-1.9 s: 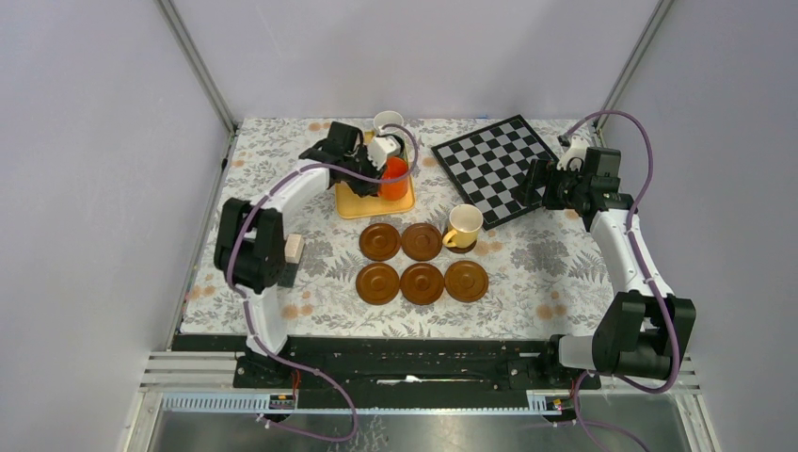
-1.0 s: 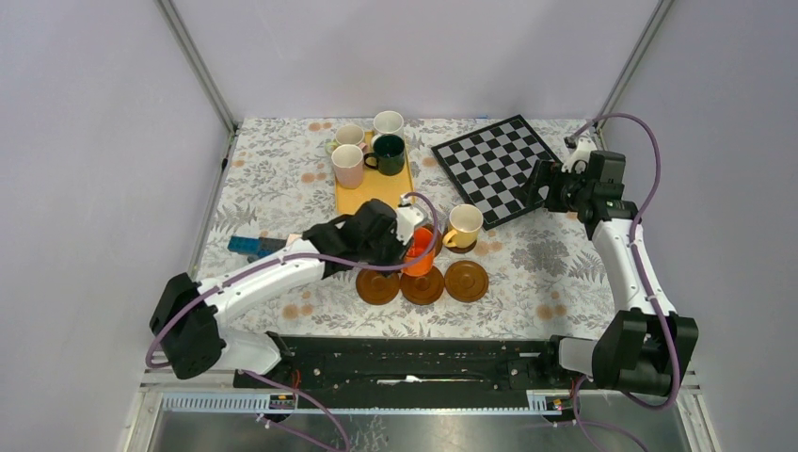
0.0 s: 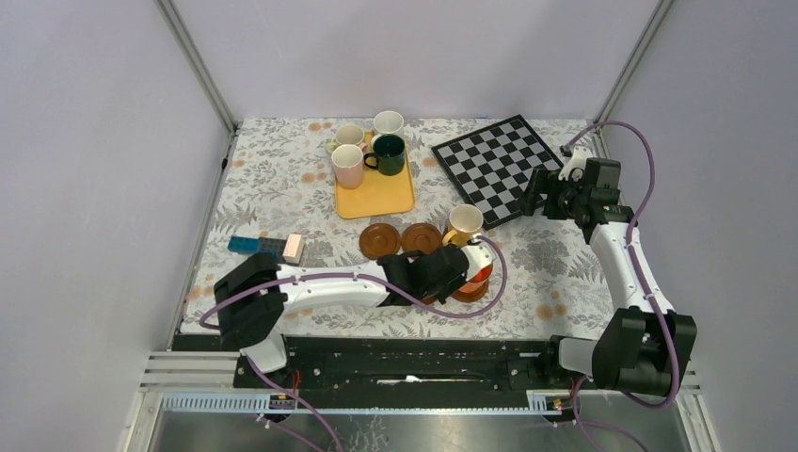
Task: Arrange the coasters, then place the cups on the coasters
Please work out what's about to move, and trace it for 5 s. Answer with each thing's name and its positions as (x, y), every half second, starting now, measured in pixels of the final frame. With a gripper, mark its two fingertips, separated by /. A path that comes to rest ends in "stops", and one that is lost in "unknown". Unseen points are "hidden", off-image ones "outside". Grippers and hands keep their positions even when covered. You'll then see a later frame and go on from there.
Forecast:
robot's left gripper: (451, 278)/(455, 283) (449, 284)/(453, 288) (452, 283)/(456, 288) (442, 273)/(462, 301) (443, 260)/(459, 298) (392, 164)/(419, 191) (329, 147)/(354, 168) (322, 140)/(342, 153) (371, 132)/(382, 147) (372, 145)/(381, 159) (367, 152)/(376, 168)

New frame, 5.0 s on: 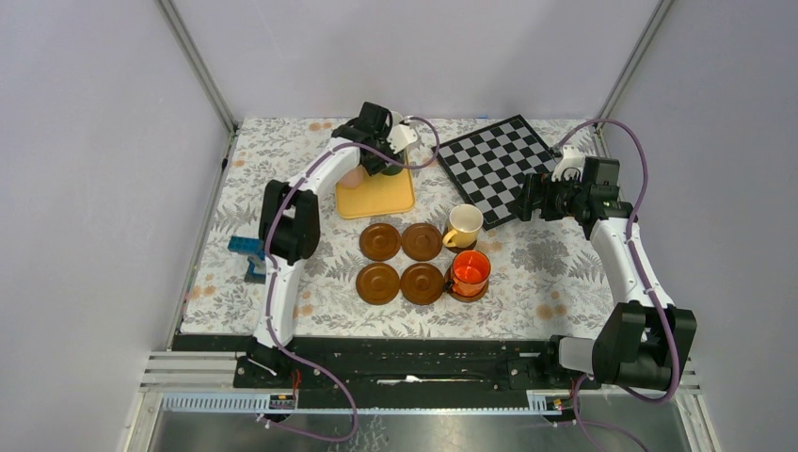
robot's left gripper: (367, 152)/(376, 168) (367, 150)/(376, 167) (357, 121)/(371, 141) (333, 118)/(349, 130) (349, 130)/(365, 141) (353, 137)/(369, 149) (351, 140)/(367, 152) (355, 144)/(369, 155) (360, 147)/(373, 158) (365, 152)/(377, 164) (372, 160)/(382, 173)

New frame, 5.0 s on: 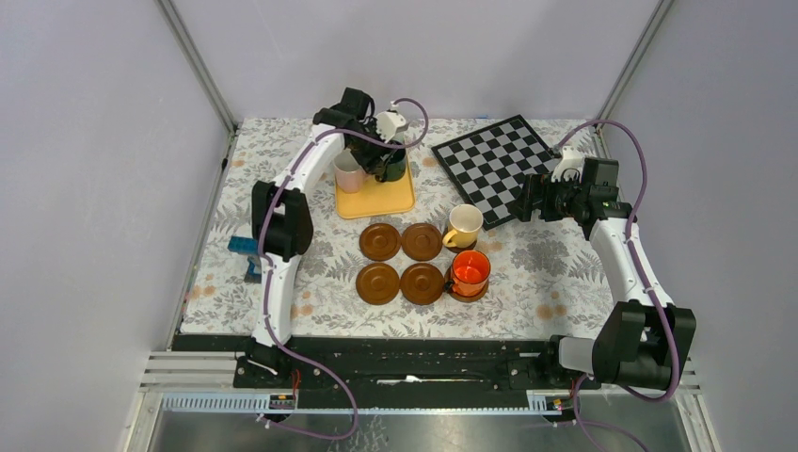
pink cup: (349, 171) (349, 171) hidden hidden hidden (352, 169) (353, 168) (367, 163) (399, 200) (424, 224) (425, 226)
robot's left gripper: (373, 160)/(382, 173) (373, 180)/(382, 193) (368, 180)/(378, 191) (338, 175)/(363, 182) (337, 176)/(360, 179) (339, 179)/(354, 181) (344, 180)/(349, 181) (352, 172)/(356, 174) (390, 220)/(394, 224) (409, 235)/(413, 238) (407, 241)/(411, 245)

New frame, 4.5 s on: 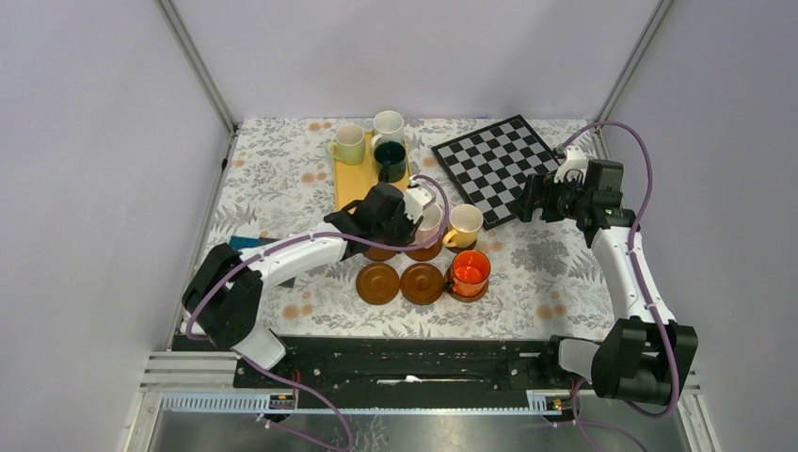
robot's left gripper: (409, 235)/(413, 239) (407, 241)/(411, 245) (410, 238)/(413, 242) (407, 236)/(414, 243) (397, 227)/(420, 251) (377, 216)/(402, 238) (358, 171)/(385, 184) (371, 167)/(392, 177) (378, 168)/(391, 174) (383, 168)/(389, 171) (378, 173)/(381, 175)

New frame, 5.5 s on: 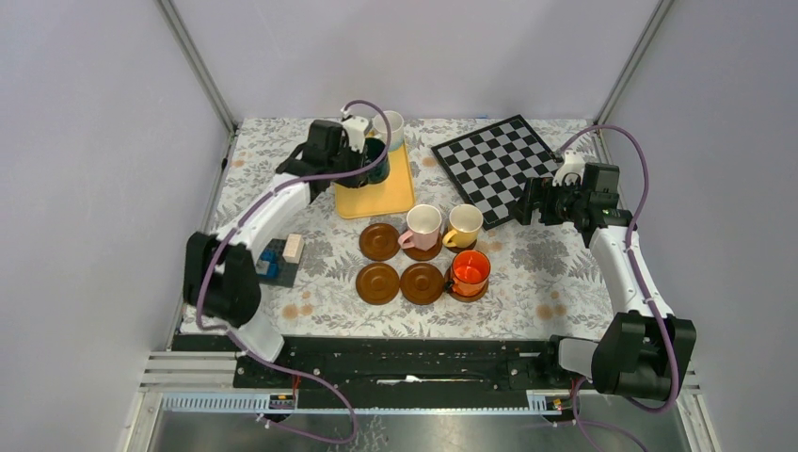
dark green cup: (372, 162) (355, 216) (381, 265) (400, 276) (417, 276) stops
robot's left gripper: (360, 174)/(364, 176) (340, 229)/(344, 231) (363, 277)/(365, 281) (386, 290)/(389, 293) (400, 286)/(403, 289) (405, 287)/(408, 290) (399, 279)/(416, 297) (395, 284)/(413, 304) (401, 294)/(414, 310) (381, 268)/(400, 289) (335, 181)/(365, 192)

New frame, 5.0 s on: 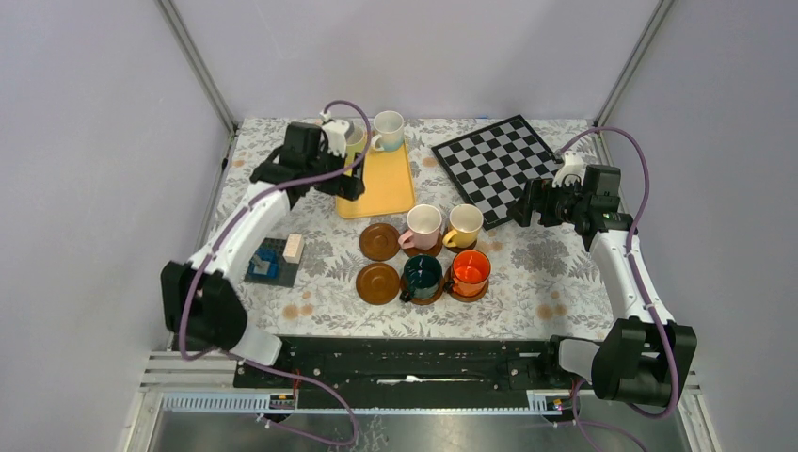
light green cup: (349, 144) (349, 144) (349, 144) (350, 145) (350, 146) (354, 147) (351, 147) (354, 162) (362, 212) (374, 224) (373, 228)
robot's left gripper: (333, 179)/(363, 189) (309, 142)/(335, 157) (314, 141)/(335, 158) (322, 143)/(339, 158) (333, 149)/(343, 157) (342, 156)/(344, 157) (339, 159)/(342, 161) (339, 172)/(342, 174) (349, 224)/(352, 227) (358, 237)/(361, 240) (359, 240)/(362, 242)

